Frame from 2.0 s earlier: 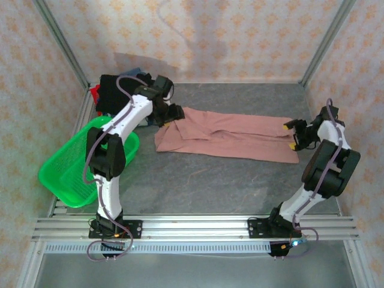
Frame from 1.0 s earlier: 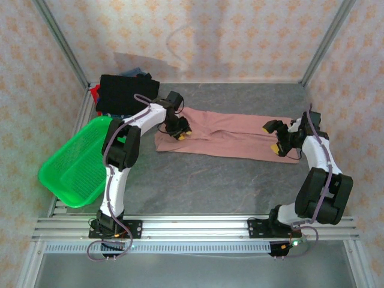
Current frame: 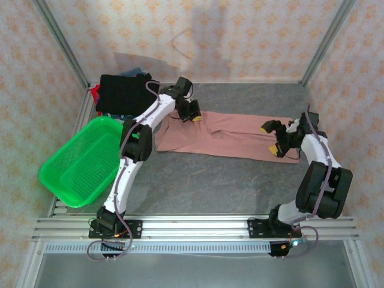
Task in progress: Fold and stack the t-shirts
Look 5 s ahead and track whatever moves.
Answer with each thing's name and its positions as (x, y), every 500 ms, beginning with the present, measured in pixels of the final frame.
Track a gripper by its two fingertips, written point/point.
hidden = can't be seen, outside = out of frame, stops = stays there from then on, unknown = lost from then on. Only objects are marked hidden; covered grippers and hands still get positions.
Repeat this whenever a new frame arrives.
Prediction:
pink t-shirt: (224, 135) (224, 135) (224, 135) (224, 135) (224, 134) (222, 137) (214, 143) (202, 148) stops
robot's left gripper: (199, 117)/(199, 117) (194, 117)/(203, 111) (162, 102)/(173, 95) (173, 125)/(173, 125) (180, 124)/(180, 124) (189, 106)/(190, 106) (196, 98)/(197, 98) (194, 99)/(201, 93) (176, 90)/(186, 84) (166, 186)/(175, 183) (173, 199)/(181, 196)
robot's right gripper: (261, 130)/(269, 147) (260, 131)/(268, 148) (266, 130)/(278, 146) (271, 143)/(274, 147) (269, 152)/(270, 153) (244, 171)/(245, 172) (205, 176)/(205, 177) (182, 177)/(187, 184) (214, 163)/(223, 173) (225, 197)/(236, 203) (225, 202)/(236, 208)

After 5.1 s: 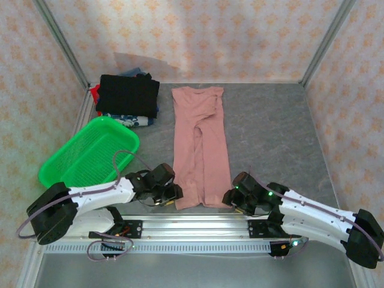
pink t-shirt: (201, 148) (201, 148) (201, 148) (201, 148) (200, 148) (199, 146) (199, 145) (199, 138) (199, 130) (199, 127) (199, 126)
robot's left gripper: (174, 199)/(181, 196) (176, 202)/(182, 200) (180, 202)/(180, 202) (178, 202)/(178, 202) (175, 202)/(175, 202) (173, 199)/(173, 199) (174, 188)/(174, 188) (172, 173)/(172, 173) (174, 147)/(174, 147) (178, 132)/(178, 132) (177, 128)/(177, 128)
robot's right gripper: (225, 202)/(236, 208) (225, 202)/(236, 208) (226, 203)/(236, 209) (230, 206)/(235, 208) (223, 198)/(223, 199) (220, 193)/(221, 193) (221, 190)/(221, 190) (225, 177)/(225, 177) (224, 149)/(224, 149) (224, 133)/(225, 133) (221, 128)/(221, 128)

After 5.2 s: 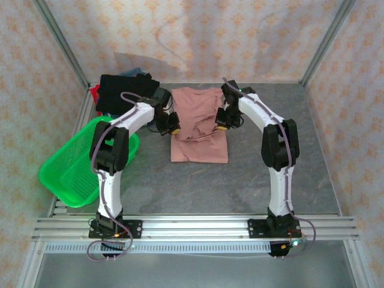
robot's left gripper: (178, 130)/(178, 130) (173, 113)/(182, 105) (171, 134)/(175, 132) (187, 142)/(189, 141) (189, 121)/(191, 120) (168, 137)/(178, 131) (169, 161)/(177, 156) (173, 162)/(178, 157) (176, 159)/(177, 159) (176, 159)/(176, 159) (169, 161)/(169, 161)
robot's right gripper: (221, 128)/(221, 128) (220, 108)/(229, 112) (223, 133)/(224, 133) (211, 139)/(211, 139) (212, 130)/(212, 130) (220, 136)/(227, 143) (222, 153)/(228, 160) (221, 153)/(227, 160) (222, 154)/(228, 161) (225, 159)/(226, 160) (229, 158)/(229, 158)

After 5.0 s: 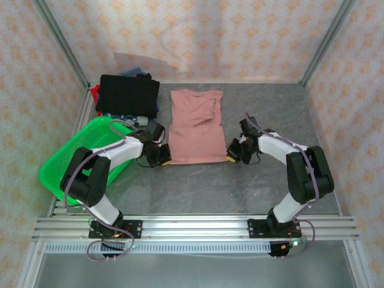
pink t-shirt: (197, 128) (197, 137) (198, 144) (198, 142) (198, 138) (198, 135) (197, 131) stops
robot's left gripper: (169, 161)/(169, 161) (169, 173)/(169, 173) (167, 181)/(167, 181) (166, 167)/(166, 167) (165, 141)/(165, 141) (168, 119)/(168, 119) (169, 117)/(169, 117) (168, 109)/(176, 102) (156, 88)/(167, 80) (157, 130)/(172, 124) (165, 133)/(180, 128)
robot's right gripper: (229, 158)/(229, 158) (230, 169)/(230, 169) (231, 180)/(231, 180) (232, 168)/(232, 168) (228, 133)/(229, 133) (229, 120)/(229, 120) (226, 115)/(226, 115) (228, 109)/(233, 114) (235, 103)/(245, 114) (228, 134)/(242, 147) (230, 136)/(243, 149)

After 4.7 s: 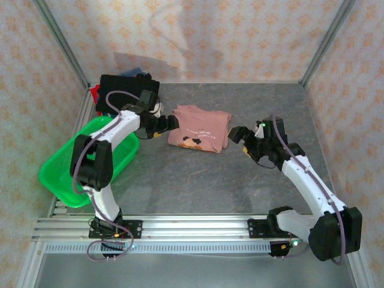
pink t-shirt: (199, 129) (199, 129) (201, 128) (200, 126) (189, 116) (171, 100) (161, 86) (148, 80) (130, 84) (124, 88) (124, 88)
robot's left gripper: (161, 133)/(176, 127) (168, 129)/(183, 124) (175, 125)/(188, 123) (184, 121)/(185, 122) (178, 98)/(179, 98) (169, 85)/(170, 86) (153, 68)/(154, 69) (138, 62)/(139, 62) (115, 70)/(116, 70) (87, 87)/(105, 78) (63, 64)/(84, 51)
robot's right gripper: (230, 136)/(243, 148) (230, 136)/(243, 149) (230, 137)/(243, 149) (230, 137)/(243, 150) (231, 136)/(243, 149) (230, 136)/(243, 149) (229, 136)/(242, 149) (229, 136)/(242, 149) (227, 134)/(240, 148) (223, 130)/(236, 143) (232, 130)/(247, 142)

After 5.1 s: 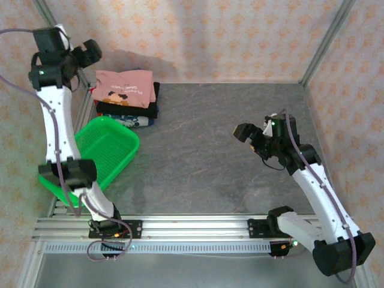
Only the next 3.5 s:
robot's left gripper: (70, 60)/(93, 49) (88, 115)/(111, 106) (104, 152)/(125, 144) (108, 157)/(126, 150) (103, 152)/(122, 142) (100, 142)/(120, 133) (106, 135)/(127, 130) (111, 131)/(132, 127)
robot's right gripper: (236, 133)/(251, 145) (248, 140)/(267, 150) (242, 150)/(260, 159) (241, 152)/(257, 162) (251, 152)/(270, 161) (265, 144)/(286, 153) (264, 136)/(284, 144) (264, 134)/(284, 141)

